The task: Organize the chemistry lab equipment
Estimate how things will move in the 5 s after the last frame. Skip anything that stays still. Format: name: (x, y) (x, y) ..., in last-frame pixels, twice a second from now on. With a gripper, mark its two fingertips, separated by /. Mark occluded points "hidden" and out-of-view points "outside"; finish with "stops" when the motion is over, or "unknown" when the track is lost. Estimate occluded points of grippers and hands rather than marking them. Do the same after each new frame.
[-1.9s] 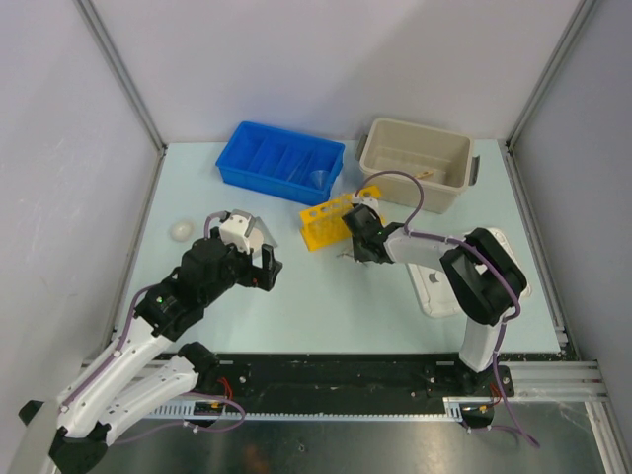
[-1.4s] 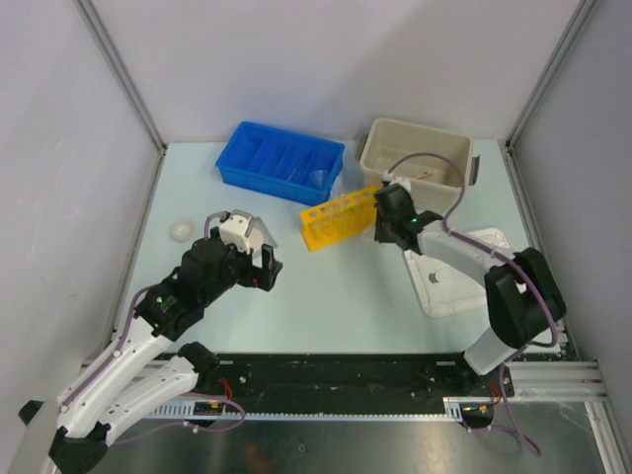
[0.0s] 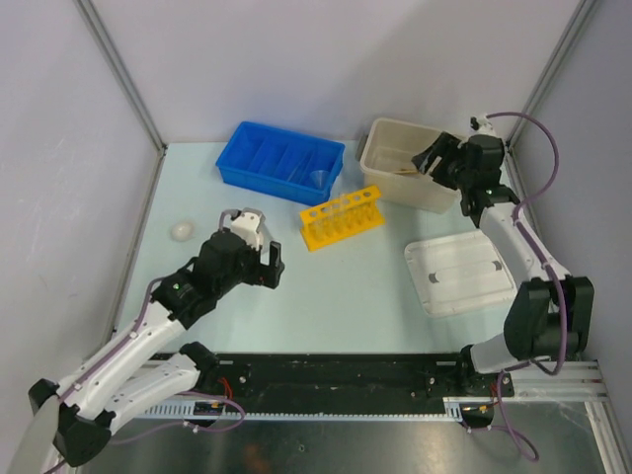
wire gauze square with white centre: (249, 241) (249, 241) (249, 241) (249, 241) (250, 247) (263, 262) (278, 275) (287, 277) (299, 281) (328, 288) (328, 288)
robot's left gripper: (249, 255)/(282, 264) (225, 246)/(255, 240) (223, 211)/(248, 203) (235, 224)/(255, 218) (237, 235)/(258, 228) (246, 263)/(268, 255) (252, 264)/(271, 254) (255, 269)/(270, 261) (275, 275)/(289, 271) (301, 288)/(315, 288) (297, 293)/(311, 291)
robot's right gripper: (414, 159)/(434, 169) (373, 216)/(401, 219) (369, 232)/(396, 233) (366, 237)/(394, 237) (369, 239)/(398, 237) (366, 258)/(394, 256) (335, 280)/(362, 274) (317, 287)/(343, 284) (318, 283)/(344, 282) (332, 278)/(358, 278) (339, 270)/(362, 269)

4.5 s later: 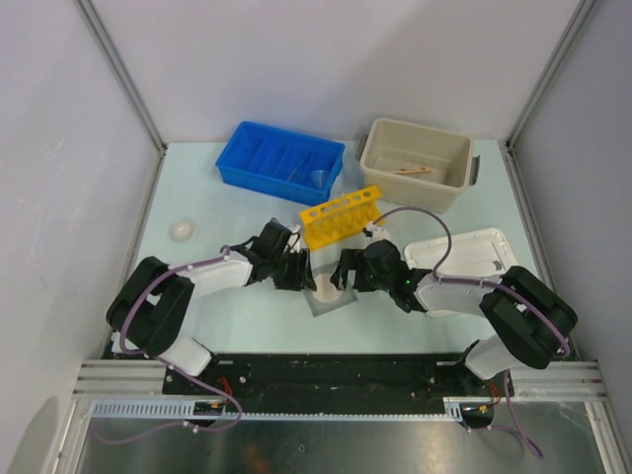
wire gauze square with white centre: (328, 288) (328, 288) (328, 288) (331, 287) (330, 289) (329, 286) (333, 291) (340, 280) (388, 210) (418, 162) (430, 157)
robot's left gripper: (302, 288)/(315, 288) (297, 293)/(311, 291) (304, 292)/(309, 291) (307, 292)/(310, 291) (307, 292)/(310, 292) (307, 292)/(310, 292) (307, 292)/(311, 292) (303, 292)/(311, 290) (291, 261)/(313, 261) (241, 252)/(266, 247) (240, 254)/(266, 249)
robot's right gripper: (332, 278)/(359, 278) (339, 269)/(362, 269) (324, 265)/(346, 263) (320, 261)/(342, 259) (325, 257)/(341, 260) (324, 269)/(336, 275) (338, 277)/(342, 279) (345, 267)/(345, 267) (399, 209)/(399, 209) (438, 144)/(438, 144) (446, 138)/(449, 146)

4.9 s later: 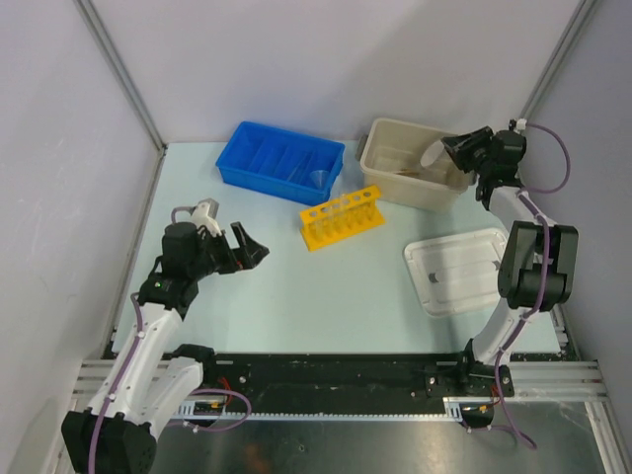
wire gauze square with white centre: (433, 154) (414, 177) stops
small white porcelain dish: hidden hidden hidden hidden hidden (187, 228) (237, 227) (281, 253) (297, 265) (307, 261) (361, 216)
robot's left gripper: (240, 254)/(266, 249) (234, 258)/(261, 251) (184, 234)/(211, 216) (156, 234)/(173, 220) (169, 243)/(179, 234) (180, 234)/(180, 234) (217, 225)/(217, 225) (282, 252)/(282, 252) (291, 263)/(291, 263) (291, 259)/(300, 261) (284, 255)/(304, 261)
robot's right gripper: (445, 139)/(447, 145) (448, 142)/(462, 158) (384, 200)/(414, 203) (383, 228)/(413, 226) (381, 227)/(411, 225) (380, 227)/(410, 227) (372, 238)/(398, 238) (330, 267)/(353, 265) (303, 266)/(316, 267) (313, 262)/(313, 262) (366, 212)/(366, 212)

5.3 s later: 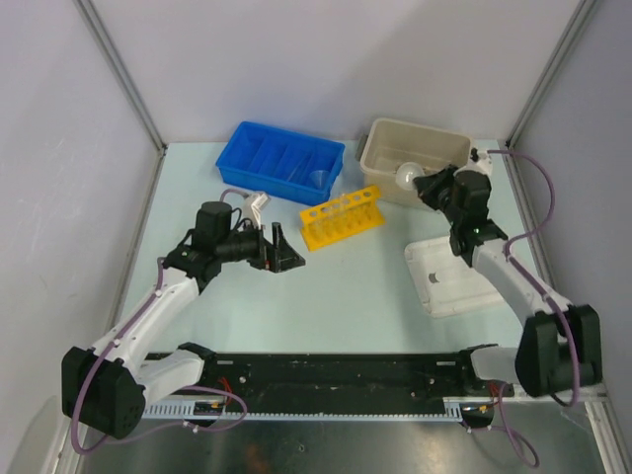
small white porcelain dish: (409, 176) (415, 170) (422, 167) (432, 177) stops
white plastic bin lid: (466, 272) (466, 272) (466, 272) (466, 272) (466, 272) (466, 272) (466, 272) (430, 287) (391, 305) (374, 321) (373, 319)
robot's left gripper: (283, 255)/(303, 260) (283, 254)/(303, 260) (283, 254)/(303, 260) (282, 255)/(302, 260) (280, 253)/(301, 259) (280, 253)/(301, 259) (280, 253)/(300, 259) (280, 253)/(300, 259) (301, 265)/(321, 271) (310, 292)/(331, 295) (308, 307)/(328, 306)
robot's right gripper: (417, 180)/(417, 180) (432, 160)/(432, 161) (431, 155)/(436, 161) (419, 177)/(431, 183) (409, 251)/(421, 254) (404, 273)/(413, 274) (410, 277)/(417, 277) (395, 285)/(395, 285) (346, 321)/(346, 321) (329, 341)/(329, 341) (326, 339)/(326, 339)

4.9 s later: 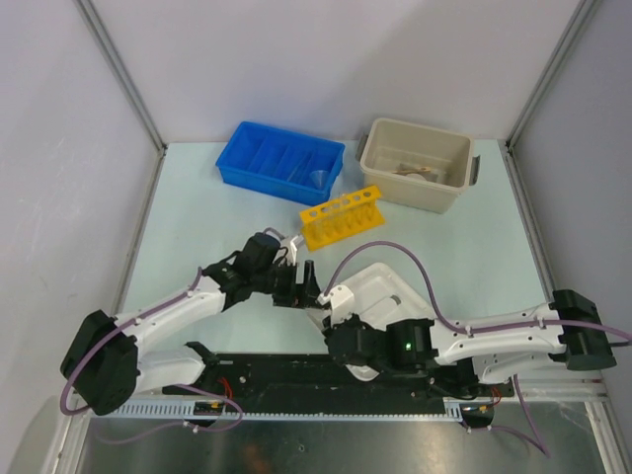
white plastic bin lid: (373, 320) (376, 309) (378, 296) (367, 248) (344, 208) (338, 207) (337, 203) (359, 191) (380, 177) (354, 187) (380, 158)
robot's left gripper: (307, 306)/(327, 306) (323, 305)/(325, 305) (323, 287)/(325, 288) (300, 237)/(301, 237) (284, 226)/(285, 225) (281, 228)/(283, 228) (275, 226)/(283, 223) (260, 204)/(279, 215) (268, 196)/(289, 210) (261, 193)/(282, 205) (271, 198)/(286, 209)
robot's right gripper: (327, 339)/(327, 339) (323, 342)/(324, 342) (334, 297)/(352, 290) (368, 265)/(391, 244) (301, 305)/(322, 268) (305, 271)/(321, 250) (317, 247)/(319, 245) (358, 217)/(362, 215) (398, 189)/(402, 188) (390, 195)/(391, 194) (403, 182)/(404, 181)

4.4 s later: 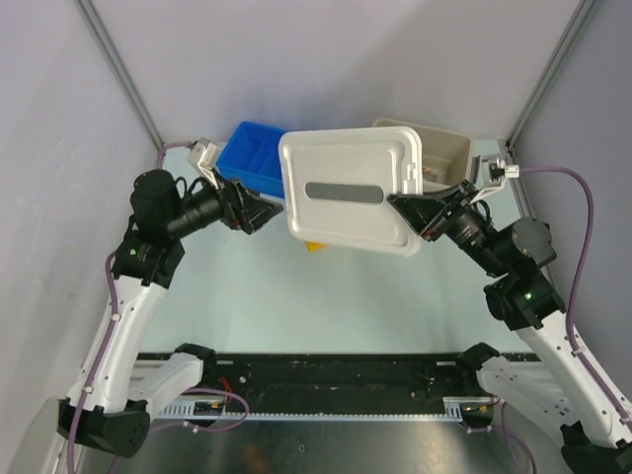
white plastic bin lid: (351, 191) (376, 162) (406, 140) (420, 137) (418, 140) (417, 149) (419, 153) stops
robot's left gripper: (260, 193)/(282, 204) (270, 198)/(286, 210) (280, 175)/(296, 181) (316, 132)/(335, 133) (350, 133)/(366, 131) (368, 156)/(383, 155) (373, 158)/(388, 157) (376, 159)/(390, 158) (377, 160)/(392, 159) stops
robot's right gripper: (391, 194)/(392, 193) (398, 188)/(399, 187) (455, 133)/(455, 135) (461, 137)/(461, 139) (457, 137)/(456, 139) (456, 146)/(456, 148) (469, 148)/(472, 166) (461, 150)/(478, 167) (460, 164)/(476, 173) stops

